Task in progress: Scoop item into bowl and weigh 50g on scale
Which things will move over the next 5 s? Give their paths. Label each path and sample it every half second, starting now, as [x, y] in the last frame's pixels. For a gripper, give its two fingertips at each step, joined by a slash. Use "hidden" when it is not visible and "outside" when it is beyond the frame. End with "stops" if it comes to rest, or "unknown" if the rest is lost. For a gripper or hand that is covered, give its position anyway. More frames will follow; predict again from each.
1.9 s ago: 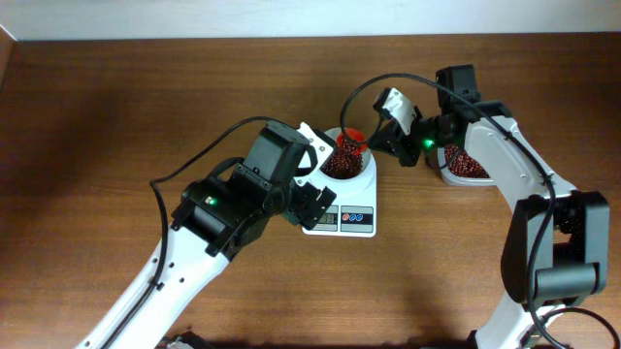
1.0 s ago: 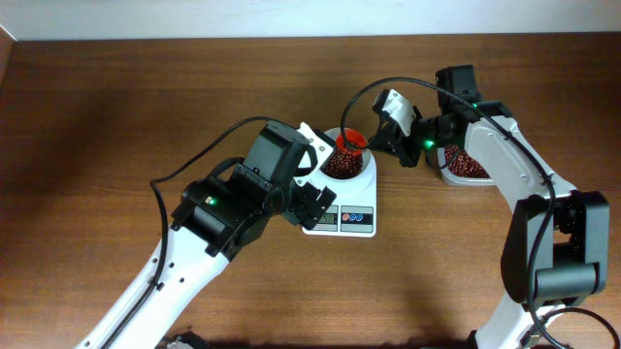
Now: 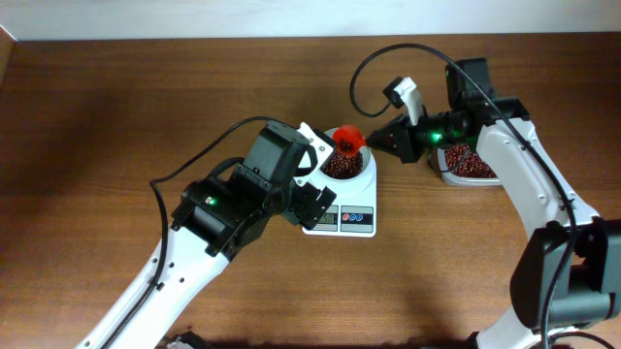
orange measuring scoop: [366, 141] [366, 135] [433, 125] [503, 136] hidden hidden hidden [495, 168] [496, 169] [499, 171] [501, 173]
robot's right gripper: [369, 141]/[369, 141] [367, 143]/[367, 143] [447, 111]/[448, 111] [511, 142]/[511, 142] [492, 154]/[492, 154] [494, 141]/[495, 141] [487, 137]/[505, 149] [487, 154]/[531, 170] [492, 173]/[541, 187] [470, 166]/[514, 168] [470, 166]/[514, 168]

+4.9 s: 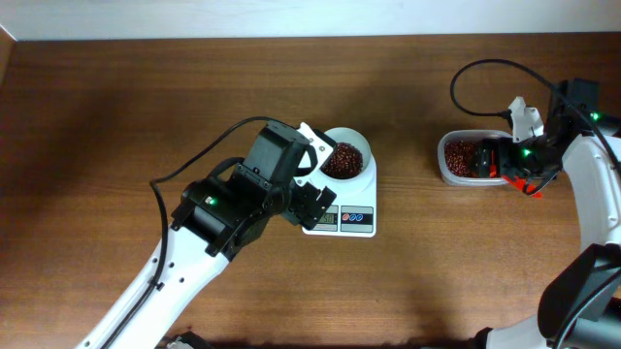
robot's left gripper: [281, 161]/[325, 194] [281, 187]/[330, 204] [297, 235]/[345, 240] [297, 234]/[345, 238] [293, 206]/[342, 216] [202, 196]/[251, 203] [194, 211]/[242, 218] stops
robot's right gripper: [470, 166]/[514, 168] [470, 166]/[514, 168] [470, 166]/[514, 168] [470, 166]/[514, 168] [470, 166]/[514, 168] [470, 166]/[514, 168] [470, 166]/[514, 168] [470, 166]/[513, 168] [471, 165]/[515, 167] [485, 128]/[537, 122] [456, 190]/[509, 183]

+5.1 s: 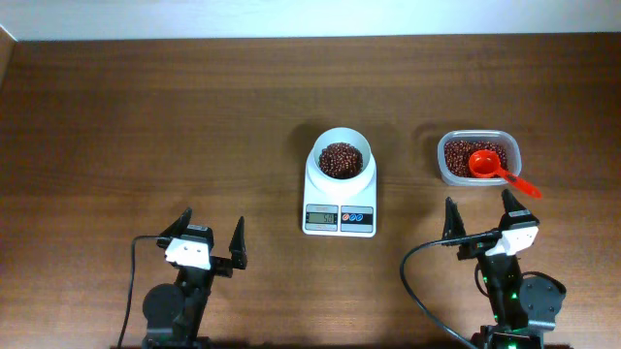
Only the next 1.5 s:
robot's right gripper: [451, 198]/[503, 191] [440, 215]/[492, 204] [447, 212]/[500, 206] [449, 211]/[502, 206]

